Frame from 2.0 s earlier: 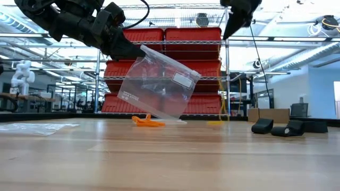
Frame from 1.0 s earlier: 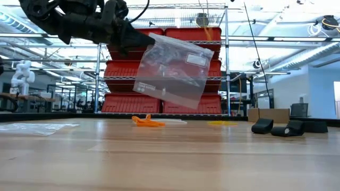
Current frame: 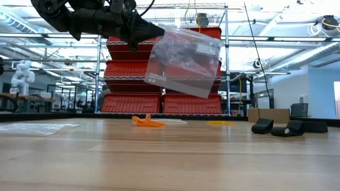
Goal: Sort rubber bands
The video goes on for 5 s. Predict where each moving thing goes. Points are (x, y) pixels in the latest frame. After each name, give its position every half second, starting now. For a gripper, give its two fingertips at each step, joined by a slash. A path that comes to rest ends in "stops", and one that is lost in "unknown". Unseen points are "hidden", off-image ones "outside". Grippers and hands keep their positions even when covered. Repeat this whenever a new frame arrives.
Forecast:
clear zip bag: (184, 60) (184, 59) (184, 57) (181, 59) (173, 67) (165, 75) (166, 75) (166, 75) (165, 76) (168, 73) (169, 70)
yellow rubber band: (192, 14) (191, 30) (190, 46) (186, 61) (179, 74) (171, 88) (172, 88) (172, 88) (171, 89) (174, 85) (176, 82)
yellow rubber band: (224, 123) (224, 123) (224, 123) (224, 123) (224, 123) (224, 123) (224, 123) (224, 123) (229, 114) (200, 68) (176, 34)
robot's left gripper: (164, 32)/(164, 32) (164, 29)/(164, 29) (165, 26)/(165, 26) (164, 38)/(164, 38) (157, 46)/(157, 46) (153, 47)/(153, 47) (153, 48)/(153, 48) (153, 48)/(153, 48) (152, 49)/(152, 49) (153, 47)/(153, 47) (154, 40)/(154, 40)
robot's right gripper: outside (185, 11)/(185, 11) (188, 30)/(188, 30) (207, 25)/(206, 28) (232, 79)/(232, 81) (234, 115)/(232, 115) (227, 120)/(225, 118) (224, 126)/(223, 125) (232, 107)/(232, 107) (200, 31)/(200, 31) (175, 35)/(175, 35)

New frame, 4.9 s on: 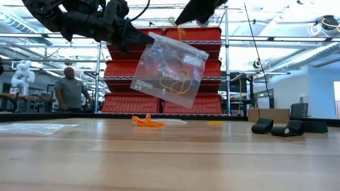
clear zip bag: (169, 70) (169, 70) (169, 70) (169, 70) (169, 71) (168, 72) (169, 71) (170, 69) (171, 66) (172, 62) (174, 59)
yellow rubber band: (176, 82) (176, 82) (176, 82) (176, 82) (176, 83) (175, 84) (175, 84) (177, 80) (178, 77) (180, 74) (181, 70)
yellow rubber band: (176, 31) (173, 46) (172, 43) (173, 37) (175, 31) (175, 27) (175, 27) (177, 30) (178, 33) stops
robot's left gripper: (154, 41)/(154, 41) (154, 41)/(154, 41) (154, 40)/(154, 40) (154, 42)/(154, 42) (154, 42)/(154, 42) (153, 43)/(153, 43) (153, 44)/(153, 44) (154, 37)/(154, 37) (154, 36)/(154, 36) (155, 31)/(155, 31) (156, 30)/(156, 30)
robot's right gripper: (175, 26)/(175, 26) (177, 38)/(177, 38) (176, 34)/(176, 34) (177, 27)/(177, 27) (177, 18)/(177, 18) (179, 19)/(179, 19) (179, 17)/(179, 17) (180, 23)/(180, 23) (180, 25)/(180, 25) stops

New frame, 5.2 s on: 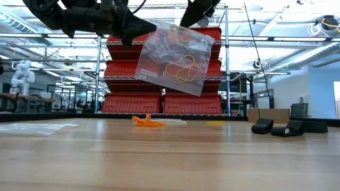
clear zip bag: (174, 58) (174, 59) (167, 64) (163, 65) (158, 66) (163, 64) (168, 64) (158, 67) (157, 77) (158, 83) (160, 82)
yellow rubber band: (182, 69) (181, 71) (174, 77) (169, 81) (165, 85) (175, 80) (176, 79) (159, 85) (164, 91) (167, 98) (171, 101)
yellow rubber band: (180, 37) (178, 36) (174, 42) (173, 46) (171, 49) (175, 49) (174, 47) (165, 62) (164, 77) (165, 86) (168, 87)
robot's left gripper: (156, 29)/(156, 29) (156, 31)/(156, 31) (156, 32)/(156, 32) (156, 31)/(156, 31) (155, 31)/(155, 31) (155, 31)/(155, 31) (155, 31)/(155, 31) (155, 33)/(155, 33) (155, 37)/(155, 37) (150, 53)/(150, 53) (151, 52)/(151, 52)
robot's right gripper: (179, 30)/(179, 30) (178, 26)/(178, 26) (176, 33)/(176, 33) (175, 38)/(175, 38) (174, 38)/(174, 38) (176, 41)/(176, 41) (175, 36)/(175, 36) (171, 47)/(170, 50) (195, 37)/(194, 40) (218, 84)/(217, 84) (220, 117)/(219, 115)

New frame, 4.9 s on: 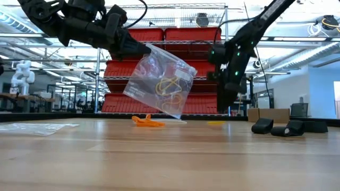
clear zip bag: (160, 82) (160, 83) (160, 83) (160, 83) (160, 80) (156, 73) (150, 68) (149, 67) (148, 68) (147, 68) (149, 74)
yellow rubber band: (172, 101) (170, 102) (169, 103) (170, 102) (170, 97) (163, 88) (158, 84) (157, 87) (155, 89) (155, 90) (157, 93)
yellow rubber band: (168, 86) (168, 88) (167, 89) (167, 90) (167, 88) (162, 82) (156, 76) (154, 76) (153, 78) (153, 79) (155, 84)
yellow rubber band: (215, 123) (215, 123) (214, 123) (208, 123) (200, 123) (200, 123) (199, 123) (197, 122) (194, 120) (198, 101) (182, 56)
robot's left gripper: (151, 52)/(151, 52) (150, 52)/(150, 52) (150, 54)/(150, 54) (150, 54)/(150, 54) (150, 53)/(150, 53) (145, 44)/(145, 44) (138, 37)/(138, 37) (137, 38)/(137, 38) (137, 39)/(137, 39) (137, 39)/(137, 39) (139, 45)/(139, 45)
robot's right gripper: (220, 113)/(219, 112) (222, 117)/(222, 117) (224, 125)/(224, 125) (220, 126)/(220, 126) (210, 114)/(211, 115) (211, 115)/(205, 113) (213, 124)/(204, 119) (203, 125)/(196, 119) (200, 130)/(199, 129) (210, 109)/(210, 109) (182, 49)/(182, 49)

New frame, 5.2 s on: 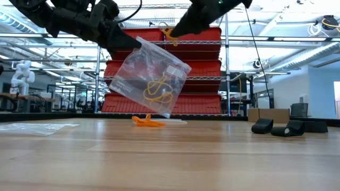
clear zip bag: (150, 77) (149, 73) (149, 73) (154, 71) (158, 69) (166, 72) (175, 88) (195, 99) (205, 116) (206, 123) (205, 123)
yellow rubber band: (158, 95) (157, 91) (156, 92) (160, 92) (166, 90) (174, 92) (176, 108) (191, 117) (198, 122) stops
yellow rubber band: (157, 88) (155, 84) (155, 84) (159, 88) (165, 86) (172, 89) (174, 105) (189, 115) (194, 121) stops
yellow rubber band: (168, 34) (162, 48) (164, 53) (164, 57) (164, 66) (163, 84) (169, 104) (181, 115) (184, 121) stops
robot's left gripper: (141, 46)/(141, 46) (142, 41)/(142, 41) (143, 41)/(143, 41) (143, 40)/(143, 40) (149, 39)/(149, 39) (148, 42)/(148, 42) (157, 58)/(157, 58) (189, 78)/(189, 78) (200, 78)/(202, 73) (195, 75)/(196, 68) (190, 75)/(190, 68)
robot's right gripper: (170, 36)/(170, 36) (166, 50)/(166, 50) (166, 49)/(166, 50) (169, 41)/(168, 45) (178, 30)/(176, 35) (218, 39)/(214, 45) (222, 66)/(221, 71) (232, 67)/(231, 74) (240, 86)/(247, 95) (240, 109)/(254, 118) (232, 118)/(239, 122)

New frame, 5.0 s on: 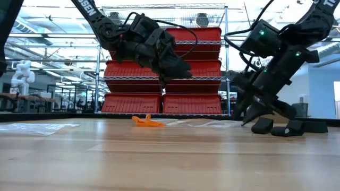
clear zip bag: (205, 123) (203, 123) (203, 123) (194, 123) (190, 123) (191, 119) (206, 101) (213, 91) stops
yellow rubber band: (197, 124) (195, 124) (195, 124) (187, 123) (183, 123) (183, 120) (192, 106) (194, 98) stops
yellow rubber band: (192, 123) (191, 123) (191, 123) (183, 123) (179, 123) (180, 119) (191, 103) (191, 93) (187, 92) stops
yellow rubber band: (183, 123) (182, 123) (182, 123) (177, 123) (174, 123) (176, 122) (194, 117) (205, 115) stops
robot's left gripper: (190, 75)/(190, 68) (189, 74)/(188, 65) (189, 74)/(188, 66) (187, 76)/(187, 68) (187, 76)/(187, 69) (187, 75)/(187, 67) (186, 70)/(185, 62) (191, 62)/(189, 54) (198, 57)/(196, 49) (196, 62)/(195, 55) (198, 58)/(197, 53)
robot's right gripper: (232, 118)/(239, 122) (225, 109)/(226, 110) (244, 125)/(247, 127) (232, 108)/(232, 108) (223, 115)/(234, 121) (220, 122)/(221, 123) (212, 85)/(212, 85) (214, 61)/(214, 61) (214, 59)/(214, 59) stops

